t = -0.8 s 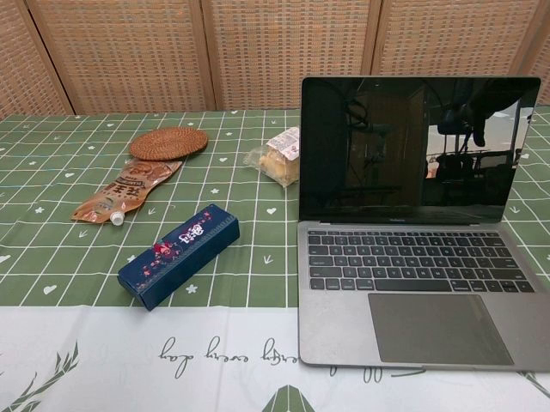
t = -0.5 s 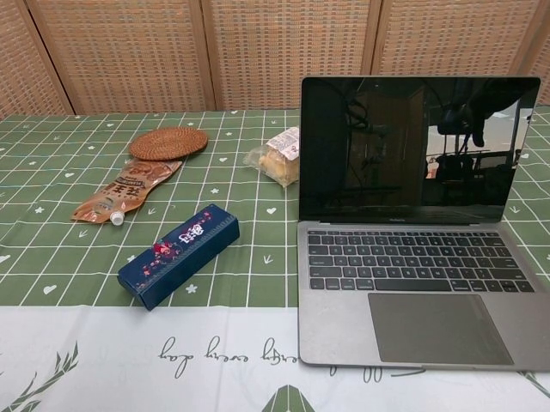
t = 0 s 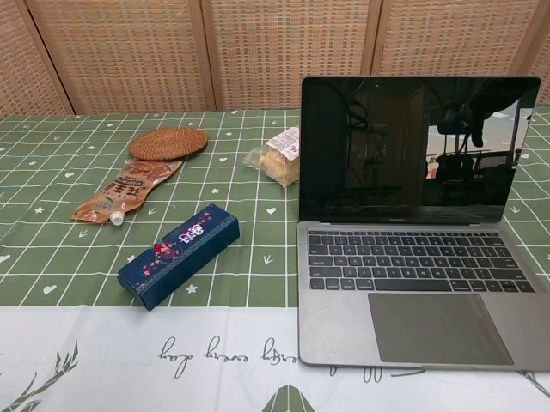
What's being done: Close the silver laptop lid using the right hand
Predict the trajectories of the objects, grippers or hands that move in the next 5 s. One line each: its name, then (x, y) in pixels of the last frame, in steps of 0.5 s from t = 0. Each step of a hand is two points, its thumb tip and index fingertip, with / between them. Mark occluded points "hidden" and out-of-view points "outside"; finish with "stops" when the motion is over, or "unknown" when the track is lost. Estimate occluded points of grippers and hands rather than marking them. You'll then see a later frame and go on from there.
silver laptop: (419, 225) (419, 225) (419, 225) (419, 225) (419, 225) (418, 226) (417, 229) (419, 234) (422, 253) (426, 283) (428, 296)
right five-fingered robot hand: outside outside (533, 8)/(472, 19) (494, 27)/(443, 37) (459, 51)/(427, 66) (450, 59)/(428, 81) (447, 60)/(428, 85) (455, 68)/(438, 96) (475, 102)/(460, 138) (485, 154)/(476, 196) (482, 202)/(480, 244)

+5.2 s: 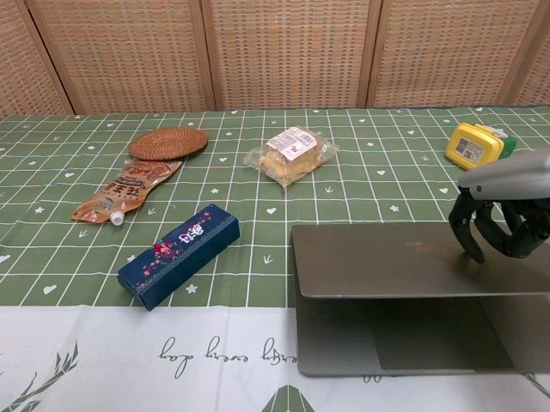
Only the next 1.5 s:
right five-fingered robot hand: (480, 220)/(480, 261) (483, 249)/(485, 288) (477, 248)/(478, 286) (489, 231)/(439, 153)

